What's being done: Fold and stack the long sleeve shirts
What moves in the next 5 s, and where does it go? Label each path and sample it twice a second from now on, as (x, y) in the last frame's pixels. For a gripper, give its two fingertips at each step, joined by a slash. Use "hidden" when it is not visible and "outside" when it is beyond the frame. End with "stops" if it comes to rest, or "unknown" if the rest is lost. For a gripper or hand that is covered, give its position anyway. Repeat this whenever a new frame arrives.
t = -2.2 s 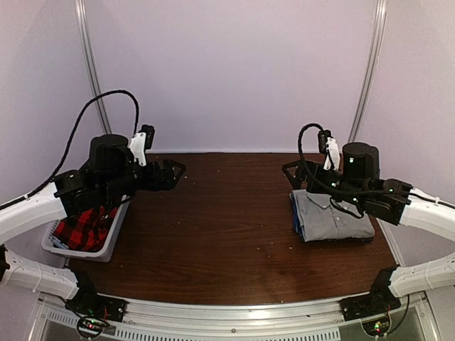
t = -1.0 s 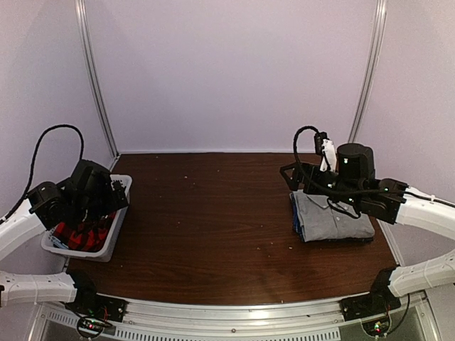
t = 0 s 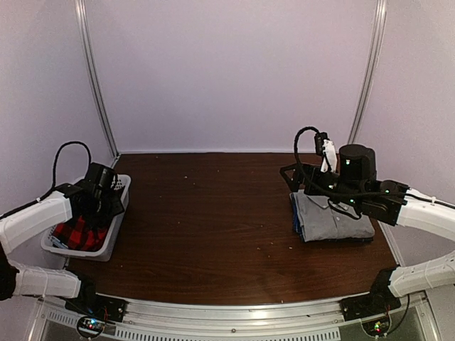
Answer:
red and black plaid shirt: (89, 222) (89, 222) (128, 194) (203, 188) (246, 199) (236, 210) (236, 214) (236, 215) (236, 215) (234, 216) (238, 217)
left gripper: (110, 216)/(102, 224) (102, 220)/(100, 222) (149, 130)/(148, 133) (200, 86)/(200, 89) (213, 95)/(213, 98) (194, 126)/(194, 128) (190, 141)/(191, 144) (217, 187)/(216, 192) (249, 229)/(245, 237) (234, 231)/(232, 234) (225, 231)/(224, 233)
right gripper: (281, 168)/(280, 171) (281, 169)/(280, 172) (278, 170)/(277, 174) (280, 167)/(279, 170) (280, 165)/(279, 168) (273, 181)/(274, 187) (266, 204)/(268, 212) (260, 208)/(262, 216) (253, 211)/(256, 219) (241, 212)/(243, 215) (258, 220)/(259, 223)

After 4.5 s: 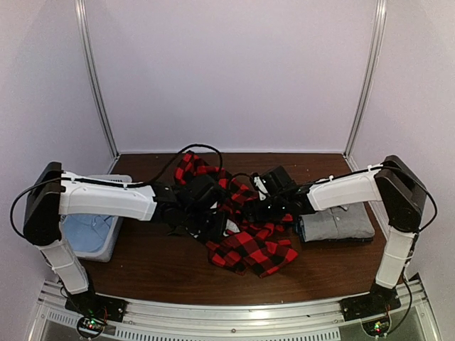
red and black plaid shirt: (234, 216) (238, 218) (243, 221) (248, 228) (243, 227) (235, 224) (232, 221) (226, 204) (223, 186) (225, 183) (225, 183)
left gripper: (232, 231)/(231, 234) (225, 230)/(223, 233) (219, 233)/(217, 236) (207, 230)/(206, 233) (177, 198)/(177, 201) (169, 186)/(169, 188) (166, 174)/(165, 177) (150, 155)/(149, 158) (145, 145)/(143, 149) (168, 163)/(165, 168) (197, 192)/(195, 199)
right gripper: (240, 212)/(242, 215) (259, 221)/(261, 224) (279, 230)/(280, 233) (288, 221)/(289, 225) (276, 200)/(278, 208) (274, 219)/(278, 227) (276, 216)/(278, 221) (289, 173)/(290, 175) (297, 148)/(299, 152) (282, 164)/(285, 171) (258, 190)/(261, 198)

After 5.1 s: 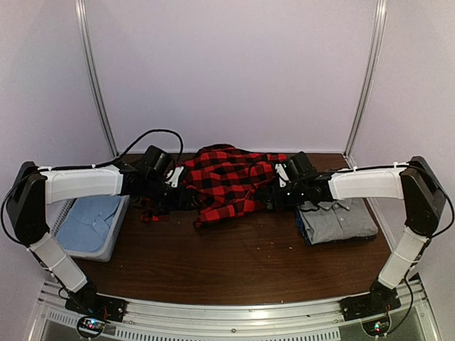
red and black plaid shirt: (225, 183) (225, 183) (224, 183) (223, 184) (223, 197) stops
left gripper: (200, 202)/(198, 209) (207, 211)/(203, 218) (211, 215)/(207, 220) (208, 196)/(207, 199) (193, 222)/(190, 230) (190, 211)/(187, 218) (207, 223)/(202, 231) (222, 238)/(216, 245) (212, 238)/(208, 242) (205, 239)/(202, 242) (201, 236)/(199, 239)
right gripper: (255, 194)/(259, 202) (255, 195)/(257, 200) (257, 192)/(258, 195) (266, 178)/(267, 181) (262, 190)/(266, 197) (244, 222)/(249, 231) (236, 235)/(241, 243) (233, 240)/(237, 246) (240, 233)/(243, 237) (246, 229)/(248, 231) (250, 223)/(253, 228)

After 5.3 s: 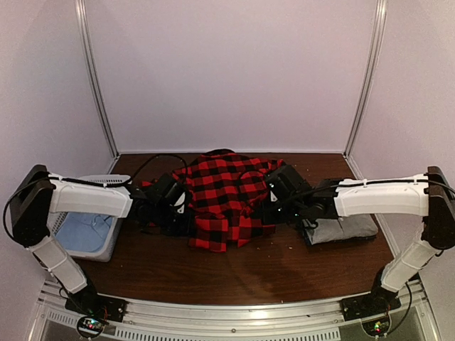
red and black plaid shirt: (223, 198) (223, 196) (223, 195) (223, 195) (224, 197) (229, 209) (230, 217) stops
left gripper: (197, 229)/(195, 232) (199, 223)/(198, 226) (202, 217)/(200, 220) (198, 215)/(197, 218) (191, 218)/(189, 220) (184, 239)/(182, 243) (190, 243)/(185, 250) (200, 251)/(195, 258) (210, 259)/(204, 265) (221, 268)/(214, 273) (199, 271)/(195, 274)
right gripper: (255, 213)/(258, 220) (243, 227)/(247, 233) (231, 240)/(236, 246) (246, 230)/(248, 233) (266, 213)/(269, 216) (299, 219)/(301, 222) (299, 215)/(303, 224) (291, 226)/(295, 235) (282, 237)/(286, 247) (273, 249)/(278, 258) (278, 251)/(283, 261)

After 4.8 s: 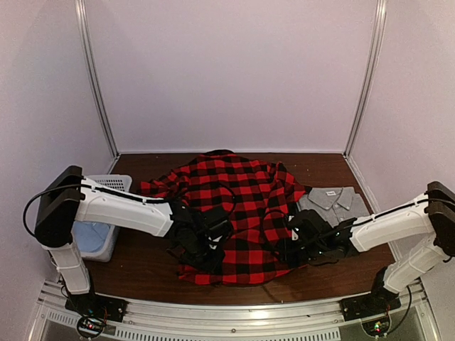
red and black plaid shirt: (230, 217) (225, 219) (219, 229) (219, 229) (219, 229) (210, 223) stops
left gripper: (220, 269)/(216, 272) (173, 273)/(170, 276) (147, 288)/(144, 290) (177, 212)/(169, 220) (172, 204)/(169, 207) (159, 188)/(157, 190) (189, 174)/(185, 179) (197, 175)/(194, 181) (198, 180)/(196, 186) (198, 183)/(196, 188) (197, 185)/(194, 189)
right gripper: (274, 251)/(279, 261) (282, 252)/(287, 262) (282, 246)/(286, 254) (272, 225)/(276, 235) (269, 212)/(273, 222) (273, 215)/(278, 224) (289, 202)/(293, 211) (288, 197)/(292, 204) (289, 195)/(291, 197) (275, 163)/(277, 166) (246, 163)/(248, 166)

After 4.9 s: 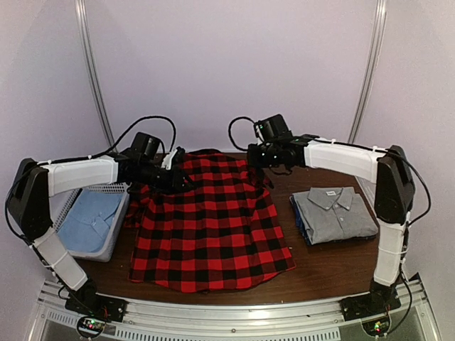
left gripper: (198, 185)/(195, 189) (194, 184)/(191, 188) (193, 184)/(190, 188) (193, 184)/(190, 188) (196, 186)/(194, 192) (200, 188)/(199, 197) (205, 194)/(203, 205) (206, 205)/(203, 211) (204, 216)/(202, 219) (199, 228)/(197, 232) (193, 241)/(191, 244)
right gripper: (248, 158)/(250, 161) (239, 181)/(243, 188) (246, 188)/(251, 197) (253, 198)/(259, 205) (241, 203)/(246, 210) (223, 205)/(228, 213) (209, 212)/(213, 220) (207, 214)/(211, 223) (210, 220)/(215, 229) (225, 235)/(230, 244) (239, 249)/(244, 258)

